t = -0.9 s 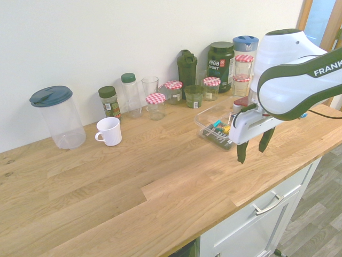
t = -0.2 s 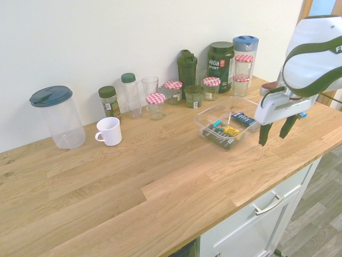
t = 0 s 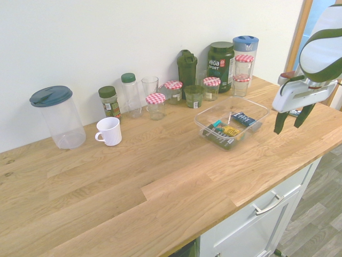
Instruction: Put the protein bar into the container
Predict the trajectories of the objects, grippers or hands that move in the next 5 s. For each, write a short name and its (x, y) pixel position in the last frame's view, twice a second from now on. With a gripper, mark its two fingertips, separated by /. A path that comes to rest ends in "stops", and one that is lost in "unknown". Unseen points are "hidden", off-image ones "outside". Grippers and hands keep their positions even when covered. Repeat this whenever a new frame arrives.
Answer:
light blue protein bar: (290, 111) (290, 111) (290, 111) (290, 111) (291, 111) (291, 111) (289, 110) (285, 99) (266, 85) (243, 99) (239, 112)
robot gripper: (277, 133)/(297, 127) (289, 121)/(307, 115) (285, 109)/(300, 103) (286, 111)/(298, 106) (286, 113)/(297, 108) (286, 114)/(295, 111) (286, 112)/(292, 110) (283, 101)/(288, 99) (265, 88)/(270, 85) (242, 102)/(247, 100) (238, 115)/(243, 112)

